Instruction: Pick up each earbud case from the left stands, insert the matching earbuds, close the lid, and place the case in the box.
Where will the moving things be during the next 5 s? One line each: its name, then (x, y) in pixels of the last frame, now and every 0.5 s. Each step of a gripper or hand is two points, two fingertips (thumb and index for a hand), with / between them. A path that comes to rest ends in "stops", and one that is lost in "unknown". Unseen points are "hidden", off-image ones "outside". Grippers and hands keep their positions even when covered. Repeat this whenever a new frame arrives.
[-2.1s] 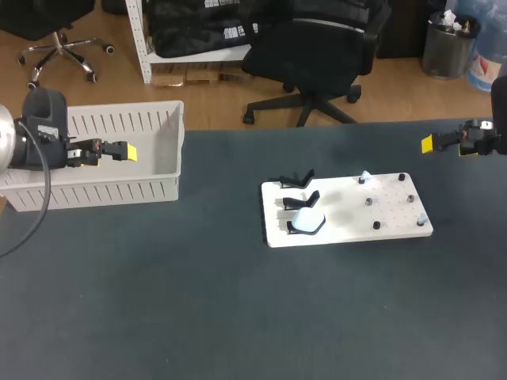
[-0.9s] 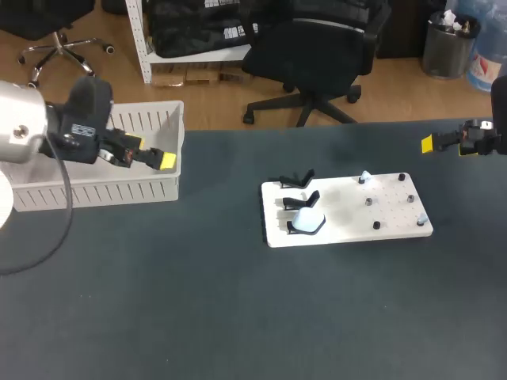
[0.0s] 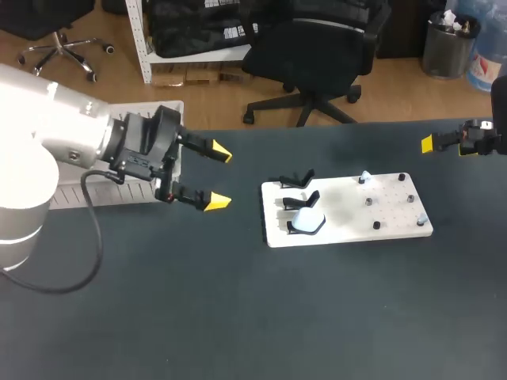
robot's left gripper: (230, 159)/(228, 200) (249, 187)/(244, 223) (267, 193)/(264, 229) (283, 205)/(283, 230) (292, 207)/(293, 226) (296, 209)/(298, 229) (299, 209)/(301, 231) (301, 211)/(303, 230) (304, 211)/(305, 228) stops

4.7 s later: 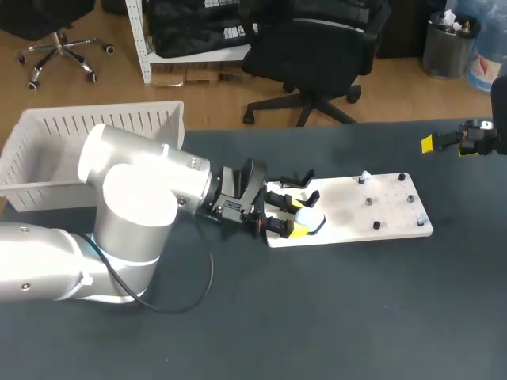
light blue earbud case: (308, 219) (301, 207) (293, 194) (286, 182) (286, 183) (290, 192) (299, 194) (310, 192) (314, 193) stops
robot's left gripper: (306, 213)/(307, 229) (306, 215)/(306, 224) (300, 193)/(300, 202) (287, 181)/(286, 191) (287, 182)/(287, 192) (291, 188)/(291, 199) (300, 191)/(300, 202) (311, 190)/(311, 201) (316, 191)/(316, 202) stops
robot's right gripper: (426, 148)/(461, 151) (426, 148)/(461, 151) (426, 148)/(461, 151) (426, 148)/(461, 151) (426, 148)/(461, 151) (425, 147)/(460, 148) (415, 177)/(448, 171) (385, 199)/(418, 186) (360, 208)/(394, 196) (335, 209)/(371, 195) (322, 207)/(358, 194)

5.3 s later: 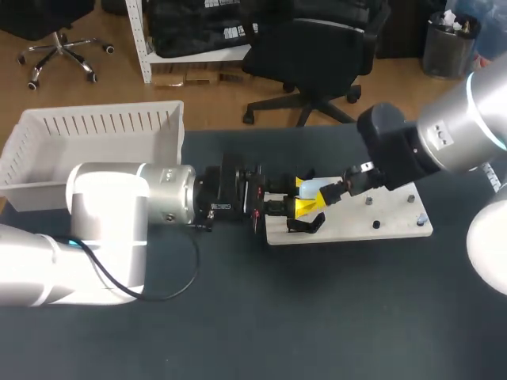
robot's right gripper: (321, 202)/(357, 190) (321, 201)/(357, 189) (321, 193)/(358, 182) (349, 171)/(386, 159) (404, 213)/(446, 195) (405, 230)/(443, 210) (416, 225)/(436, 215) (416, 228)/(434, 219) (418, 227)/(435, 219) (421, 227)/(434, 221) (423, 226)/(431, 222)

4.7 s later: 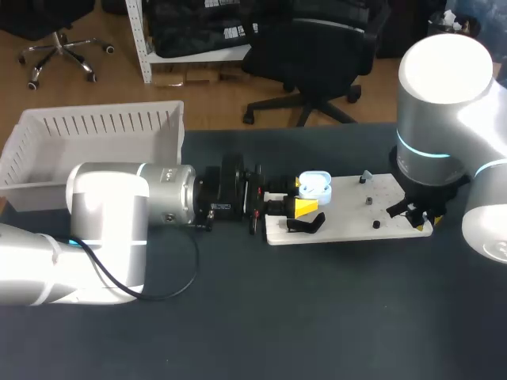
light blue earbud: (424, 218) (424, 217) (421, 206) (388, 185) (359, 183) (334, 182) (324, 177) (328, 179) (327, 181) (324, 182) (317, 182)
robot's right gripper: (422, 226)/(432, 222) (423, 224)/(431, 221) (418, 213)/(426, 209) (389, 194)/(398, 191) (344, 195)/(353, 191) (333, 189)/(343, 186) (323, 187)/(333, 187) (326, 183)/(337, 183) (323, 184)/(332, 188) (325, 184)/(334, 188) (318, 185)/(326, 189)

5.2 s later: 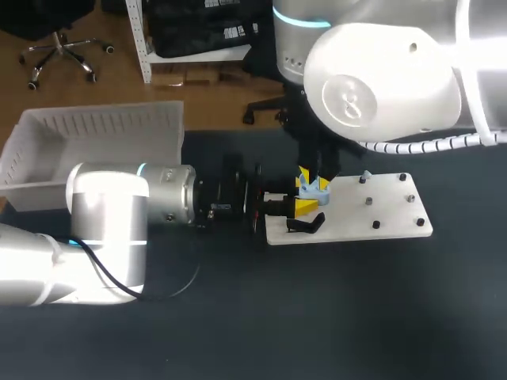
hand on the left: outside outside outside outside outside outside (28, 8)/(19, 12) (102, 11)/(91, 16) (194, 16)/(180, 20) (270, 25)/(254, 31) (274, 49)/(260, 56)
robot's right gripper: (317, 184)/(325, 188) (316, 184)/(324, 188) (314, 184)/(322, 188) (315, 184)/(323, 188) (314, 184)/(322, 188) (317, 185)/(325, 189) (316, 191)/(324, 194) (310, 181)/(329, 191) (356, 129)/(377, 140) (373, 139)/(409, 147) (364, 162)/(408, 163)

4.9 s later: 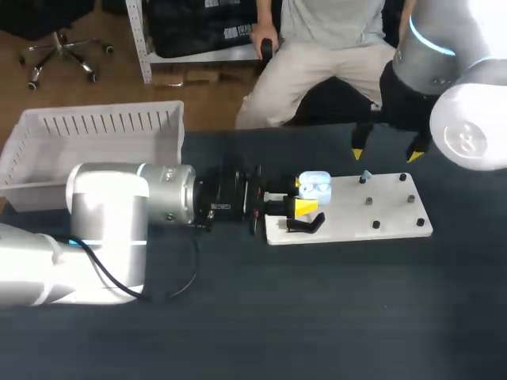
light blue earbud: (366, 175) (366, 175) (366, 175) (366, 175) (366, 175) (367, 175) (369, 173) (379, 155) (388, 131) (369, 137) (354, 146)
hand on the left: (275, 51)/(261, 58) (270, 42)/(257, 48) (256, 77)/(244, 81) (244, 107)/(233, 110) (242, 117)/(231, 119) (250, 109)/(240, 111) (253, 108)/(244, 110) (244, 118)/(234, 123) (257, 84)/(247, 91) (257, 90)/(247, 98) (258, 103)/(249, 111)
hand on the right: outside (394, 52)/(401, 59) outside outside outside outside outside outside (389, 88)/(395, 96) (419, 99)/(426, 100) (421, 109)/(431, 109)
robot's right gripper: (362, 157)/(408, 159) (366, 171)/(399, 171) (362, 177)/(385, 178) (361, 179)/(379, 180) (363, 178)/(377, 179) (364, 180)/(373, 180) (366, 178)/(373, 179) (379, 156)/(386, 157) (387, 127)/(396, 128) (365, 139)/(375, 139) (363, 142)/(373, 142)

